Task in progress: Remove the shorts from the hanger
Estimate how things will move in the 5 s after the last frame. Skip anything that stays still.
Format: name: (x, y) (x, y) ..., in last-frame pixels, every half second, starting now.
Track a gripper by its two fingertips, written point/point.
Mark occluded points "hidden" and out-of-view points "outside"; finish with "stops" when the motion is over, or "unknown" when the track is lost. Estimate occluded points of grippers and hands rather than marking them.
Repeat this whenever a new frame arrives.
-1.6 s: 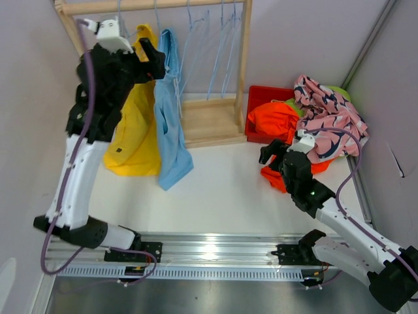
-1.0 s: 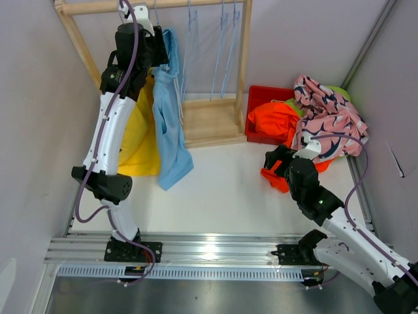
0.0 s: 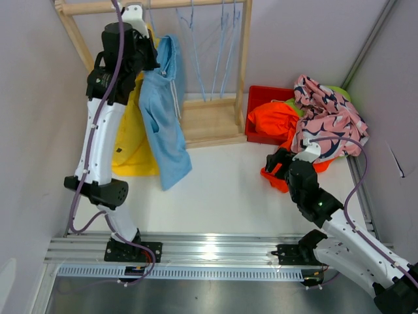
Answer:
light blue shorts: (163, 114) (156, 117) (154, 141) (179, 185) (171, 180) (164, 178) (181, 173) (228, 160) (216, 178) (215, 193) (291, 134)
blue wire hanger: (157, 51) (146, 56) (145, 88) (160, 153) (164, 140) (167, 135) (169, 133) (179, 99) (162, 84) (155, 71) (142, 73)
robot's left gripper: (156, 52)/(156, 52) (123, 42)/(123, 42) (156, 102)/(156, 102) (141, 155)/(141, 155) (155, 135)/(155, 135) (155, 137)/(155, 137) (156, 138)/(156, 138) (162, 133)/(162, 133) (151, 120)/(151, 120) (161, 90)/(161, 90) (134, 104)/(134, 104)
robot's right gripper: (269, 156)/(287, 161) (272, 146)/(291, 151) (263, 146)/(285, 143) (255, 132)/(276, 121) (285, 135)/(308, 126) (242, 135)/(261, 122) (261, 128)/(262, 128) (324, 108)/(324, 108) (301, 135)/(301, 135) (236, 159)/(236, 159) (379, 24)/(379, 24)

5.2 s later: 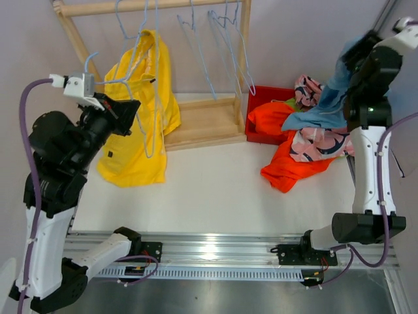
light blue shorts: (332, 99) (333, 116) (333, 120) stops
blue wire hanger: (135, 76) (155, 53) (156, 73) (159, 58) (160, 50) (169, 45) (170, 51) stops
robot's left gripper: (140, 100)/(140, 100) (159, 74)/(159, 74) (152, 105)/(152, 105) (160, 55)/(160, 55) (160, 33)/(160, 33) (171, 38)/(171, 38) (169, 52)/(172, 52) (116, 58)/(146, 54) (86, 64)/(115, 56) (107, 56)/(128, 50) (118, 62)/(130, 59)
robot's right gripper: (357, 43)/(371, 52) (296, 129)/(316, 140) (300, 137)/(320, 148) (301, 143)/(321, 155) (298, 150)/(318, 161) (298, 153)/(317, 164) (297, 154)/(316, 165) (305, 139)/(325, 153) (295, 146)/(315, 159) (293, 151)/(313, 163) (293, 152)/(313, 164)

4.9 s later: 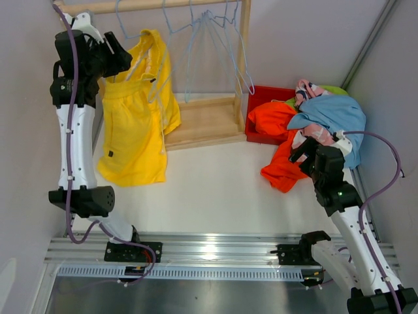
light blue shorts: (334, 119) (334, 119) (334, 119) (334, 119) (334, 119) (334, 119) (334, 119) (334, 119) (334, 119) (334, 120) (340, 128)
blue wire hanger: (172, 52) (171, 52) (174, 52) (175, 52) (181, 51) (181, 51) (169, 52) stops
yellow shorts: (138, 114) (140, 116) (139, 117) (146, 152) (179, 167) (192, 175) (227, 155) (222, 173) (251, 160) (314, 89) (312, 110)
blue wire hanger: (129, 52) (127, 51) (121, 53) (136, 104) (164, 143) (169, 142) (186, 118) (166, 93) (120, 64) (122, 88) (151, 78)
robot's left gripper: (115, 61)/(131, 57) (128, 61)/(128, 61) (117, 47)/(117, 47) (130, 118)/(130, 118) (145, 159)/(145, 159) (149, 157)/(149, 157) (164, 154)/(164, 154) (161, 139)/(161, 139) (132, 90)/(132, 90) (131, 116)/(131, 116) (154, 94)/(154, 94)
robot's right gripper: (294, 151)/(313, 164) (293, 153)/(313, 166) (295, 148)/(315, 160) (278, 135)/(296, 134) (243, 136)/(260, 126) (249, 128)/(249, 128) (296, 93)/(296, 93) (269, 116)/(269, 116) (259, 98)/(259, 98) (346, 14)/(346, 14) (289, 131)/(309, 142)

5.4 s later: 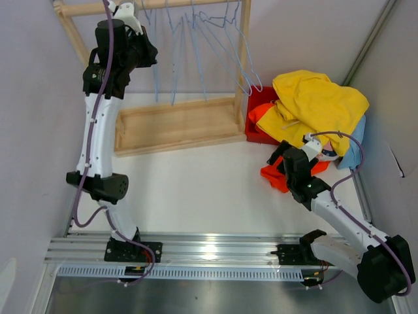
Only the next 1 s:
blue wire hanger: (153, 44) (153, 43) (142, 48)
robot's left gripper: (156, 51)/(156, 51) (155, 54)/(155, 54) (135, 108)/(159, 104)
robot's right gripper: (274, 154)/(294, 164) (269, 160)/(290, 169) (265, 145)/(287, 153)

